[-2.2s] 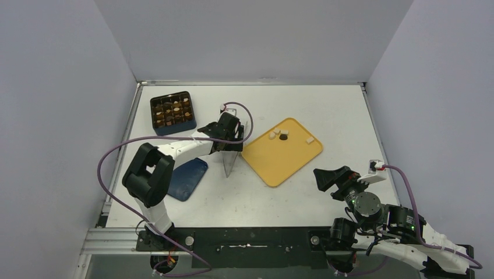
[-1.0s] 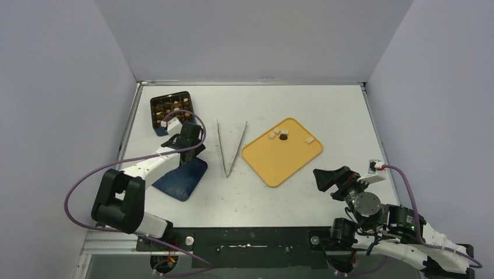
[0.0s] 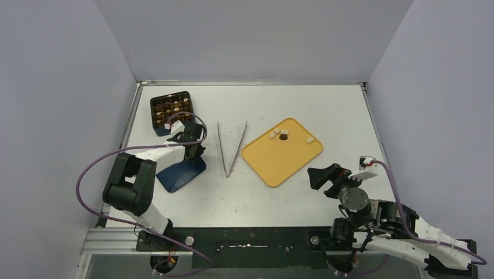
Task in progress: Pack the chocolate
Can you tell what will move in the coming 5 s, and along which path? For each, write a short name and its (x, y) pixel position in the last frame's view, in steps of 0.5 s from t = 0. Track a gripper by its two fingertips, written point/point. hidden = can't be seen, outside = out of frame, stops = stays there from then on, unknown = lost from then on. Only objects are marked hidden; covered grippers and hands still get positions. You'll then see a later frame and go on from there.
dark blue lid: (181, 173) (192, 160) (203, 151) (204, 147) (203, 137) (202, 128) (201, 124) (201, 120) (201, 120) (209, 114) (222, 104)
robot's left gripper: (198, 153)/(198, 153) (202, 142)/(202, 142) (206, 142)/(206, 142) (207, 140)/(207, 140) (205, 126)/(205, 126) (204, 119)/(204, 119) (202, 116)/(202, 116) (200, 110)/(200, 110) (200, 110)/(200, 110) (199, 110)/(199, 110) (183, 116)/(192, 107)
robot's right gripper: (309, 168)/(328, 173) (267, 158)/(285, 157) (227, 163)/(239, 160) (210, 171)/(221, 161) (220, 172)/(231, 160) (223, 160)/(235, 147) (218, 162)/(231, 146) (209, 161)/(220, 148) (205, 152)/(214, 144) (209, 144)/(210, 143) (229, 128)/(231, 128)

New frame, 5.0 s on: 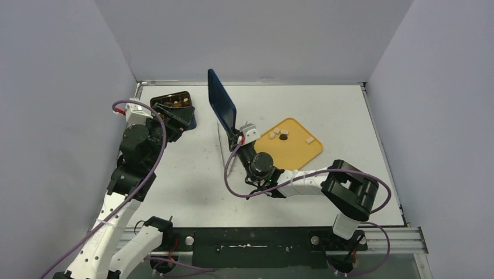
dark blue lid: (222, 104) (221, 89) (216, 85) (212, 85) (205, 92) (197, 100) (191, 101) (193, 99) (192, 100) (185, 115) (184, 110)
robot's left gripper: (184, 116)/(192, 108) (149, 101)/(169, 88) (130, 121)/(141, 111) (133, 125)/(138, 120) (136, 118)/(144, 109) (153, 98)/(159, 88) (174, 107)/(177, 100) (174, 108)/(176, 104) (175, 106)/(175, 105) (174, 97)/(174, 96) (173, 92)/(174, 92)
robot's right gripper: (229, 129)/(230, 128) (233, 111)/(235, 110) (234, 114)/(235, 113) (235, 108)/(236, 107) (226, 107)/(227, 106) (215, 114)/(215, 113) (208, 111)/(208, 110) (210, 109)/(210, 108) (209, 111)/(212, 107) (214, 128)/(221, 114) (219, 124)/(233, 110)

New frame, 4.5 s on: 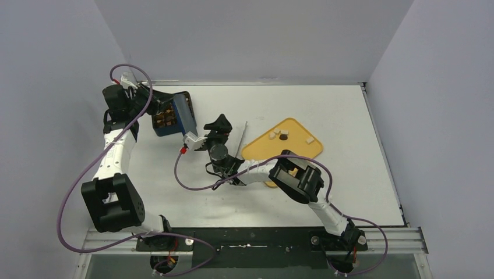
blue tin of chocolates: (173, 113) (173, 113) (172, 114) (162, 116) (156, 118) stops
dark blue lid: (184, 116) (184, 110) (179, 103) (179, 116) (180, 120) (184, 119) (187, 120) (190, 121) (191, 123) (191, 125) (192, 129)
robot's left gripper: (174, 96)/(174, 96) (173, 91)/(173, 91) (162, 89)/(162, 89) (155, 107)/(155, 106) (152, 122)/(152, 121) (157, 121)/(158, 121) (160, 116)/(161, 115) (168, 123)/(169, 123) (172, 125)/(172, 124) (172, 128)/(173, 128) (163, 136)/(167, 129)
robot's right gripper: (214, 128)/(222, 114) (220, 124)/(235, 110) (233, 125)/(250, 112) (234, 122)/(253, 109) (232, 124)/(251, 111) (231, 124)/(250, 112) (232, 125)/(252, 113) (217, 133)/(233, 118) (198, 147)/(208, 128) (199, 140)/(203, 130) (204, 139)/(205, 137)

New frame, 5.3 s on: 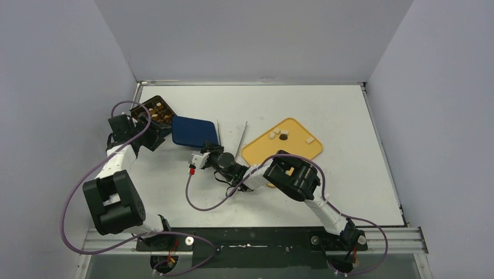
blue tin of chocolates: (154, 121) (154, 121) (154, 121) (153, 121) (153, 121) (153, 121) (148, 125) (142, 128) stops
dark blue lid: (194, 133) (192, 138) (190, 139) (179, 127) (169, 116) (160, 105) (155, 113) (157, 119) (168, 108) (189, 103) (195, 106)
robot's left gripper: (165, 137)/(169, 127) (170, 134)/(172, 129) (171, 134)/(173, 130) (170, 127)/(171, 126) (157, 96)/(157, 96) (148, 97)/(148, 97) (139, 110)/(139, 110) (139, 115)/(139, 114) (159, 90)/(159, 90) (183, 91)/(183, 90) (186, 96)/(186, 95)
robot's right gripper: (204, 144)/(205, 142) (202, 149)/(202, 147) (199, 152)/(200, 149) (197, 156)/(199, 146) (205, 148)/(218, 130) (211, 148)/(226, 130) (215, 143)/(231, 126) (220, 138)/(237, 121) (209, 133)/(223, 117) (188, 138)/(202, 120) (197, 123)/(199, 121)

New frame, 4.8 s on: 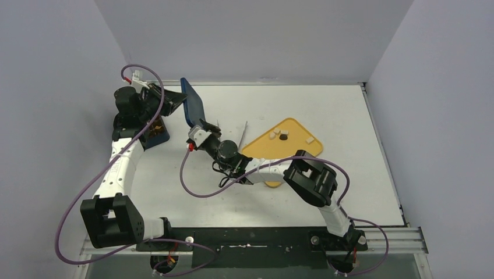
blue tin of chocolates: (144, 129) (144, 129) (144, 129) (144, 129) (146, 128) (153, 128) (170, 128) (178, 126) stops
dark blue lid: (193, 106) (198, 105) (212, 99) (232, 91) (238, 88) (245, 86) (247, 85) (223, 83) (193, 105) (182, 125) (180, 126)
robot's left gripper: (187, 95)/(187, 95) (184, 92)/(186, 88) (163, 95)/(170, 90) (159, 114)/(164, 111) (160, 121)/(165, 118) (169, 122)/(171, 121) (193, 121)/(195, 120) (150, 98)/(158, 91) (135, 128)/(140, 112) (136, 122)/(140, 108) (149, 130)/(153, 118)
robot's right gripper: (193, 127)/(200, 120) (203, 114)/(205, 112) (221, 98)/(222, 97) (247, 89)/(249, 89) (253, 88)/(255, 88) (256, 90)/(258, 89) (260, 86)/(261, 86) (238, 84)/(239, 83) (189, 118)/(189, 117) (176, 132)/(176, 131) (177, 138)/(174, 133)

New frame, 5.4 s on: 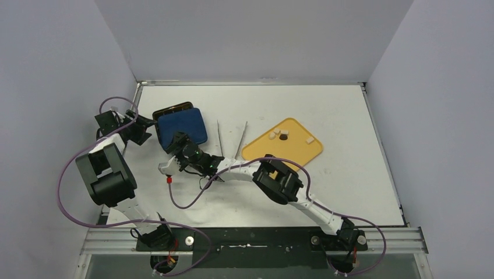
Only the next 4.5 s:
dark blue lid: (182, 129) (184, 132) (184, 131) (184, 130) (185, 130) (189, 128) (189, 128) (189, 128) (190, 128) (193, 128)
robot's left gripper: (152, 132)/(156, 122) (152, 133)/(157, 123) (152, 132)/(158, 122) (156, 136)/(161, 126) (157, 132)/(162, 122) (161, 127)/(165, 118) (154, 115)/(158, 109) (164, 123)/(168, 117) (167, 122)/(170, 115) (169, 118)/(169, 118)
robot's right gripper: (182, 145)/(175, 134) (183, 152)/(176, 138) (183, 149)/(180, 142) stops

